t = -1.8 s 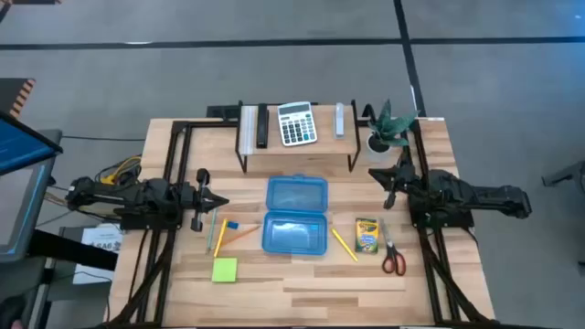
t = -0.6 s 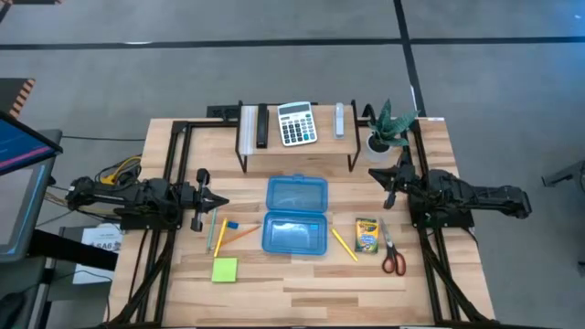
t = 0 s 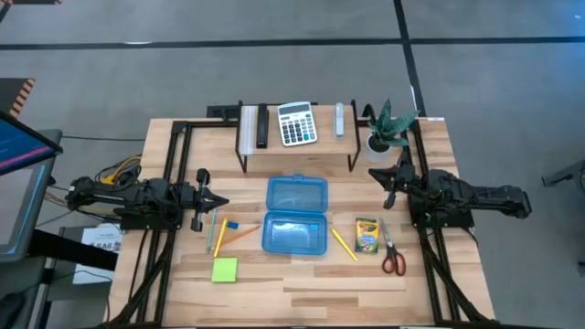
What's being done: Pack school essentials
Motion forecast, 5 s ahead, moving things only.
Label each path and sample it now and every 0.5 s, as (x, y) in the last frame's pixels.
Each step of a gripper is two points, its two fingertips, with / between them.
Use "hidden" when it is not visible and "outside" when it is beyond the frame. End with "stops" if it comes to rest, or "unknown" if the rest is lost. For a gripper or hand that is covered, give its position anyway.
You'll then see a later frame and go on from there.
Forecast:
robot's left gripper: (229, 202)/(229, 202) (229, 201)/(229, 201) (229, 201)/(229, 201) (229, 198)/(229, 198) (222, 189)/(222, 189) (228, 195)/(228, 195) (228, 199)/(228, 199) (222, 217)/(222, 217) (222, 217)/(223, 220) (219, 225)/(223, 230) (217, 230)/(222, 235)

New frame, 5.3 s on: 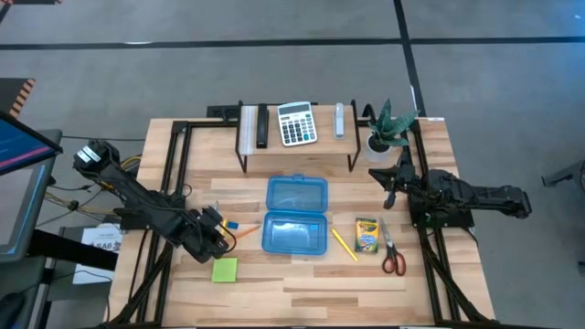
yellow pen: (220, 238) (220, 238) (220, 238) (220, 238) (219, 242) (224, 234) (255, 223) (270, 217) (283, 225) (289, 222) (289, 218)
robot's left gripper: (218, 232)/(223, 237) (219, 229)/(224, 234) (221, 231)/(226, 236) (219, 234)/(224, 239) (220, 235)/(222, 237) (222, 229)/(223, 229) (264, 220)/(264, 220) (273, 217)/(273, 218) (289, 226)/(289, 228) (288, 217)/(289, 226) (287, 218)/(288, 228)

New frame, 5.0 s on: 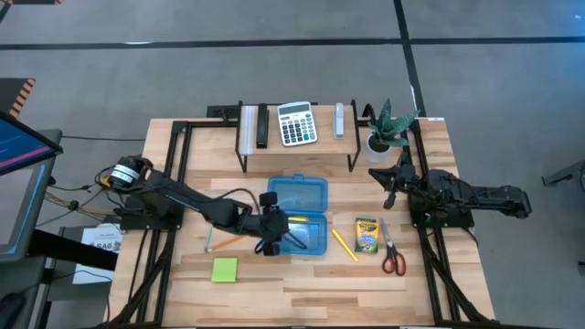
robot's left gripper: (287, 218)/(288, 228) (271, 220)/(272, 229) (252, 217)/(255, 227) (244, 210)/(247, 219) (251, 206)/(252, 213) (261, 202)/(261, 205) stops
robot's right gripper: (369, 171)/(370, 169) (369, 171)/(370, 169) (369, 171)/(370, 169) (369, 171)/(370, 169) (369, 171)/(370, 169) (369, 171)/(370, 169) (369, 171)/(370, 169) (369, 171)/(370, 168) (372, 168)/(373, 165) (368, 173)/(368, 170) (361, 184)/(361, 182)

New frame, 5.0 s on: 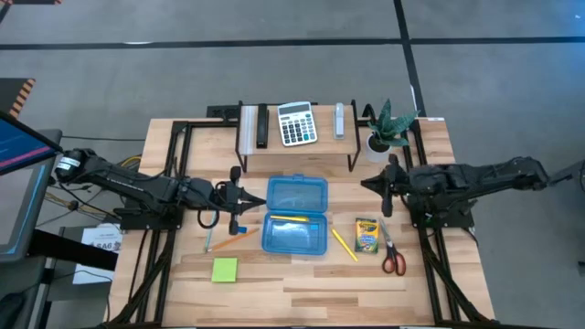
robot's right gripper: (361, 184)/(361, 182) (371, 206)/(372, 204) (383, 230)/(385, 228) (385, 235)/(387, 231) (390, 246)/(396, 236) (391, 263)/(399, 255) (391, 266)/(399, 257) (395, 259)/(404, 251) (393, 265)/(402, 256) (396, 262)/(403, 256) (397, 259)/(401, 256)

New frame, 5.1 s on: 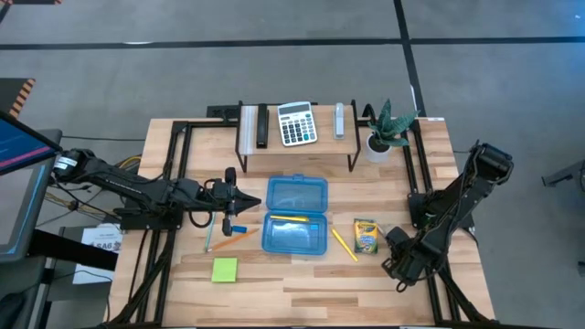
red-handled scissors: (392, 249) (392, 248) (380, 236) (368, 224) (347, 216) (315, 224) (302, 232) stops
robot's right gripper: (397, 257)/(400, 254) (395, 253)/(399, 251) (398, 243)/(402, 241) (380, 237)/(383, 235) (347, 225)/(350, 221) (317, 228)/(318, 224) (311, 239)/(311, 234) (313, 239)/(314, 226) (334, 238)/(338, 226) (334, 238)/(339, 227) (336, 235)/(337, 231)

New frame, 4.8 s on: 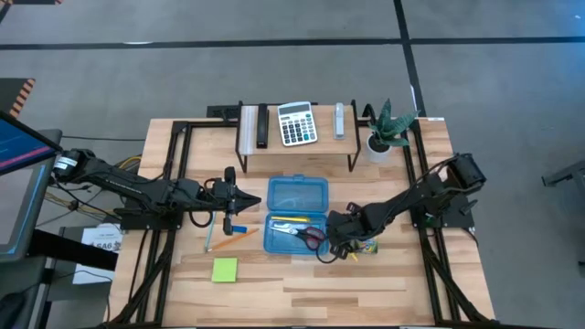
yellow marker: (344, 244) (352, 237) (323, 228) (304, 234) (301, 240) stops
crayon box: (366, 236) (379, 215) stops
robot's left gripper: (261, 200)/(261, 200) (261, 200)/(261, 200) (261, 199)/(261, 199) (261, 200)/(261, 200) (261, 200)/(261, 200) (261, 203)/(261, 203) (260, 202)/(260, 202) (254, 201)/(254, 201) (255, 205)/(255, 206) (243, 211)/(246, 217) (234, 222)/(238, 228)
robot's right gripper: (334, 238)/(338, 229) (337, 231)/(337, 230) (306, 228)/(307, 225) (288, 236)/(289, 232) (295, 238)/(296, 226) (313, 232)/(314, 220) (322, 221)/(323, 211) (322, 227)/(323, 217) stops

